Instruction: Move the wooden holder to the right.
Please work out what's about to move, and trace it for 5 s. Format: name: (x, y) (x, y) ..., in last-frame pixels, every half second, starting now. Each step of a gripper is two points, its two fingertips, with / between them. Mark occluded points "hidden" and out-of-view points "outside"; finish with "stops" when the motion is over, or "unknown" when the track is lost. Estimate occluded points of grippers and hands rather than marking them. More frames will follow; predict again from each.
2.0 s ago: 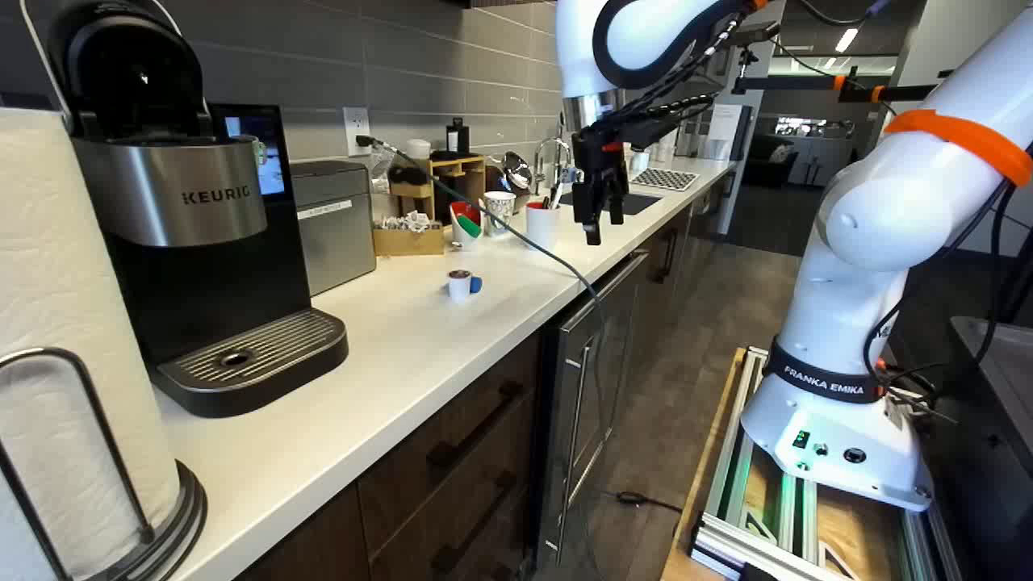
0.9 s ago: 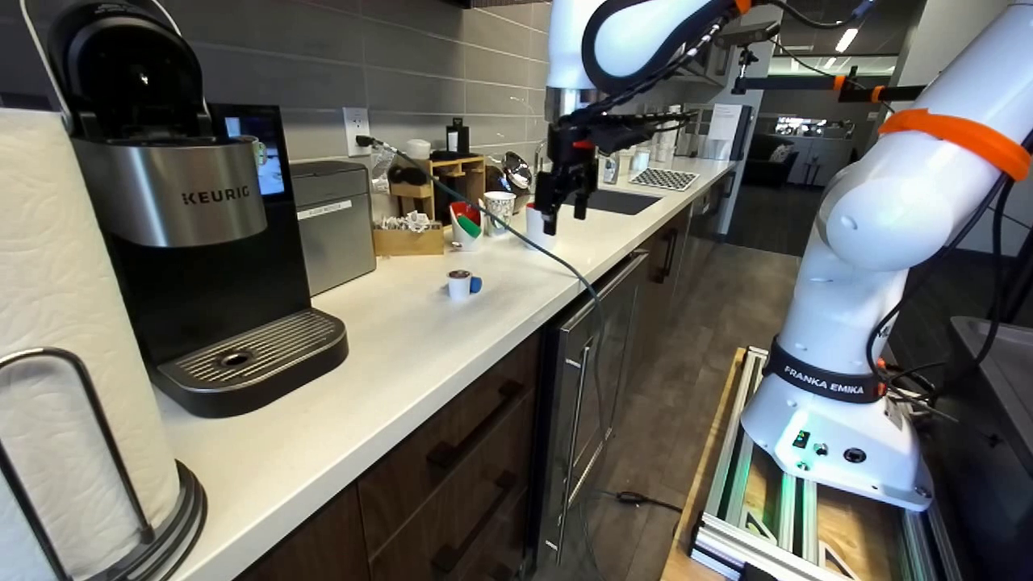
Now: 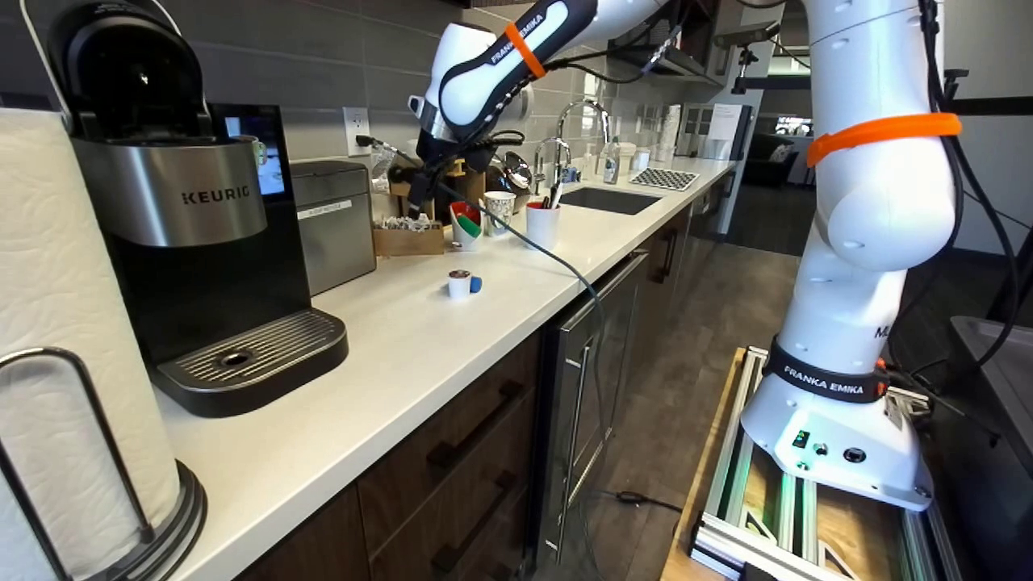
wooden holder box: (408, 239) (408, 239) (408, 239) (408, 239) (408, 239) (408, 239) (408, 239) (408, 239) (412, 239) (413, 233) (414, 217)
gripper: (427, 200)/(414, 218) (423, 199)/(413, 218) (424, 210)/(426, 231) (428, 216)/(433, 236) (435, 224)/(440, 244) (430, 229)/(433, 246) (434, 235)/(435, 242) (438, 238)/(438, 240) (442, 238)/(442, 240) (438, 234)/(437, 236) (431, 225)/(429, 226)

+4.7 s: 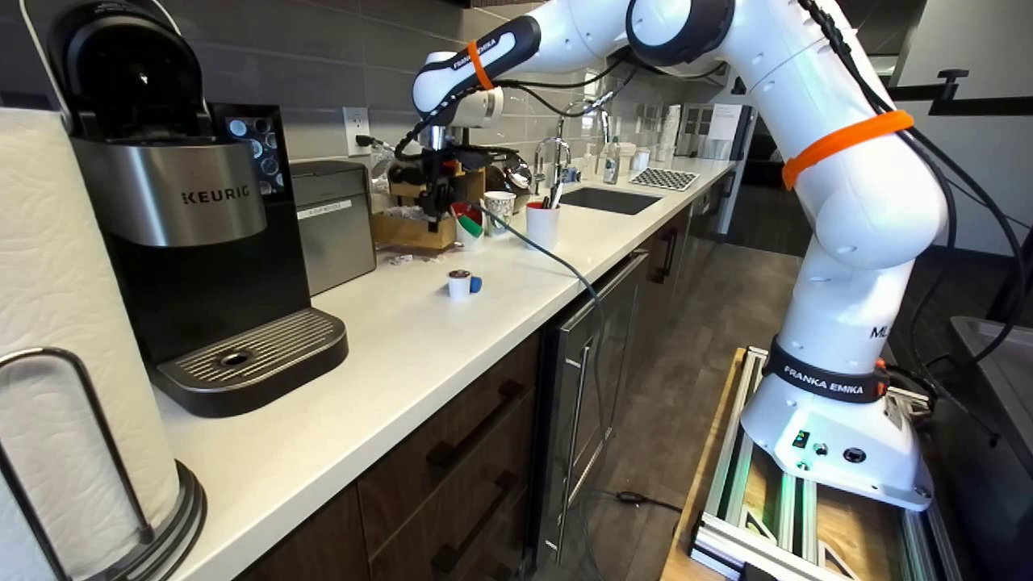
wooden holder box: (413, 229) (414, 207) (415, 185) (450, 176) (491, 168) (530, 161) (534, 160) (538, 159) (543, 161) (560, 178) (581, 197)
gripper: (436, 231)/(435, 232) (425, 216)/(423, 216) (434, 189)/(431, 190) (470, 166)/(468, 166) (514, 156)/(512, 157) (546, 163)/(544, 163) (557, 156)/(554, 156) (553, 160)/(551, 160) (553, 162)/(551, 163) (571, 181)/(569, 182) (593, 198)/(591, 199)

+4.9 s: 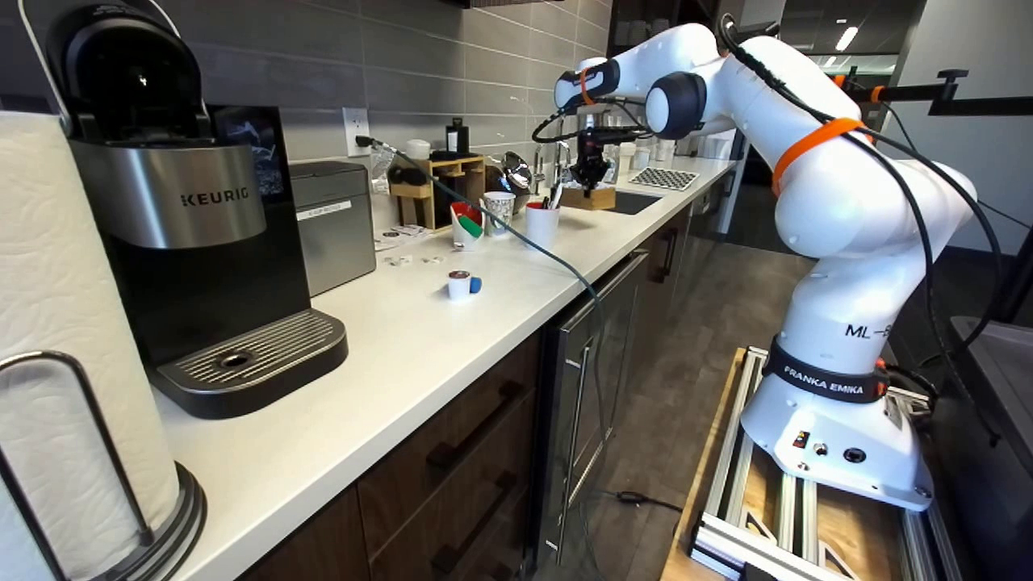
gripper: (592, 197)/(589, 198) (589, 197)/(586, 197) (577, 191)/(574, 191) (575, 196)/(573, 196) (576, 205)/(574, 205) (576, 209)/(574, 209) (575, 212)/(572, 213) (573, 215)/(570, 216) (577, 213)/(569, 215) (580, 206)/(566, 210) (581, 190)/(567, 193)

